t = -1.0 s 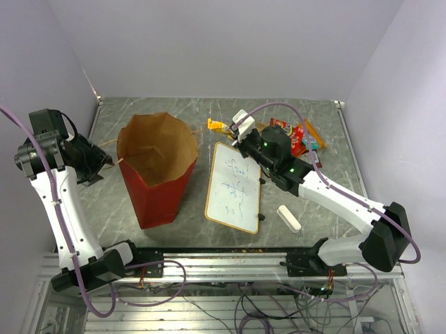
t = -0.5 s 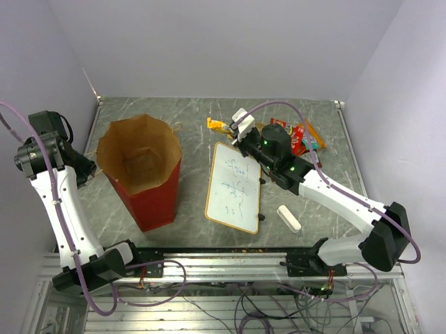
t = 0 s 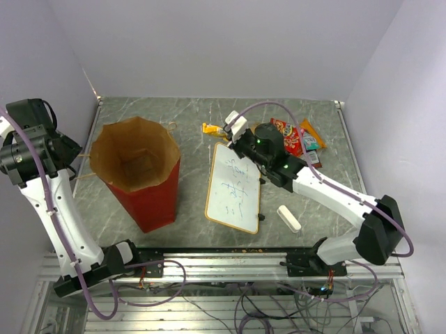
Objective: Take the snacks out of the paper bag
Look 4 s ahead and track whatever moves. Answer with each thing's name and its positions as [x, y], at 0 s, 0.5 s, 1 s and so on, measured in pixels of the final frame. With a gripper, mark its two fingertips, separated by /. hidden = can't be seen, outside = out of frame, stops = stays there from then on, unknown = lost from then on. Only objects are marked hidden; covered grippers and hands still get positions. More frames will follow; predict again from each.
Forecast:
yellow snack bar: [217, 131] [224, 123] hidden hidden hidden [291, 167] [295, 194] stops
red snack packet: [288, 136] [288, 136] [286, 136] [284, 135] [281, 140] [280, 143] [278, 152] [276, 166] [278, 174]
robot's left gripper: [53, 175]/[70, 155] [53, 134]/[75, 112] [86, 118]/[108, 101] [104, 117]/[132, 108] [106, 116]/[136, 109] [107, 116]/[136, 109] [114, 116]/[141, 108] [111, 108]/[138, 99] [76, 95]/[106, 81]
robot's right gripper: [227, 136]/[228, 135] [227, 131]/[228, 131] [287, 122]/[288, 122] [294, 133]/[295, 133] [285, 145]/[297, 141] [281, 143]/[301, 136] [277, 136]/[302, 130] [296, 104]/[325, 108] [341, 84]/[373, 94]

